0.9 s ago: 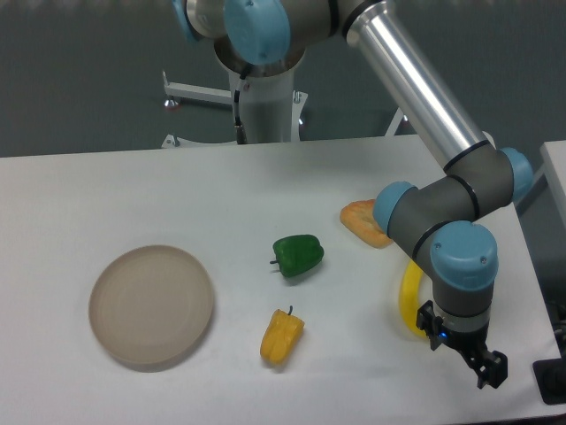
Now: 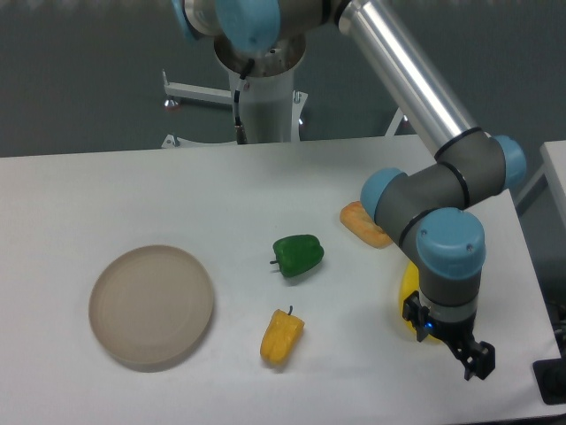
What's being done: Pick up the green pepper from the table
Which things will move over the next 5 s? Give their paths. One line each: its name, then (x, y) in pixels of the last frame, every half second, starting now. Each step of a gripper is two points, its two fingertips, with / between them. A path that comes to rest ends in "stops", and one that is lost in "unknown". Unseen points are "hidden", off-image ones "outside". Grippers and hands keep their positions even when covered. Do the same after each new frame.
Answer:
green pepper: (298, 255) (298, 255) (298, 255) (298, 255) (298, 255) (298, 255) (298, 255) (298, 256) (305, 260) (336, 270) (364, 275)
gripper: (469, 377)/(425, 341) (432, 320)/(391, 287) (369, 285)/(339, 247) (335, 273)/(310, 235) (322, 269)/(298, 231) (317, 265)/(294, 227) (312, 267)/(289, 229) (311, 269)/(290, 234) (309, 263)/(297, 243) (347, 276)/(332, 256) (386, 283)/(367, 264)

